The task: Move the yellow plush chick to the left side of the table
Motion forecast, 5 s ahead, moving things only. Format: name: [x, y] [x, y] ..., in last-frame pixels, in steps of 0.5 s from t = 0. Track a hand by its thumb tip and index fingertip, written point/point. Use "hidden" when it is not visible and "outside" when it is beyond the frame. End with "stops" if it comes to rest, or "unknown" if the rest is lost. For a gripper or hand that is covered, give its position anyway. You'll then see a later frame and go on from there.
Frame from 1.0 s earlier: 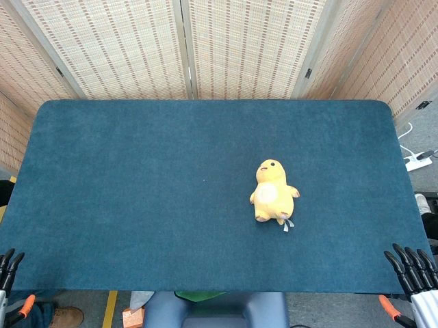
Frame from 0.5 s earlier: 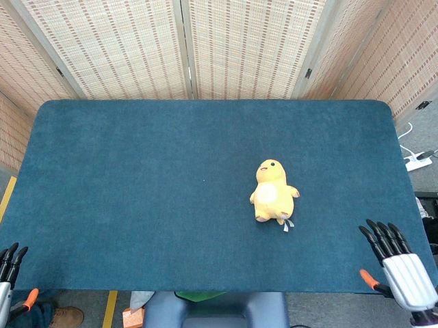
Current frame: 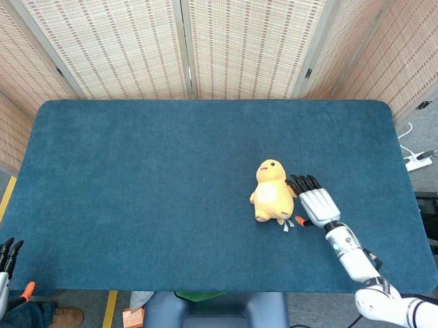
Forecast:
yellow plush chick: [272, 193] [261, 192] [212, 211] [168, 229] [163, 233] [164, 234] [164, 234] [164, 234] [170, 231] [164, 231] [134, 235]
left robot hand: [33, 282]/[23, 241] [29, 279]/[18, 238] [29, 279]/[16, 238] [25, 281]/[11, 239] [25, 283]/[11, 240] [40, 280]/[28, 238] [105, 271]/[109, 231] [158, 258]/[170, 219] [171, 260]/[183, 230] [164, 258]/[174, 230] [134, 266]/[146, 241]
right robot hand: [296, 217]/[285, 180] [271, 215]/[255, 181] [227, 231]/[208, 202] [182, 248]/[164, 222] [175, 251]/[155, 221] [217, 248]/[196, 212] [329, 255]/[330, 212] [384, 279]/[396, 234] [389, 277]/[402, 232] [385, 278]/[398, 234] [378, 284]/[389, 239]

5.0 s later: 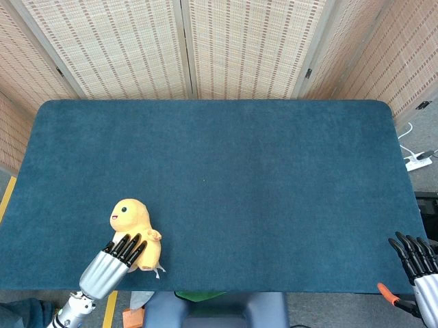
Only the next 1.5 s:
yellow plush chick: [134, 235] [107, 234] [107, 234] [102, 236]
left robot hand: [134, 266]/[146, 241] [105, 261]/[117, 239] [99, 255]/[116, 230] [75, 263]/[80, 229]
right robot hand: [378, 284]/[389, 239] [366, 290]/[374, 245] [362, 290]/[369, 247] [371, 286]/[380, 244]

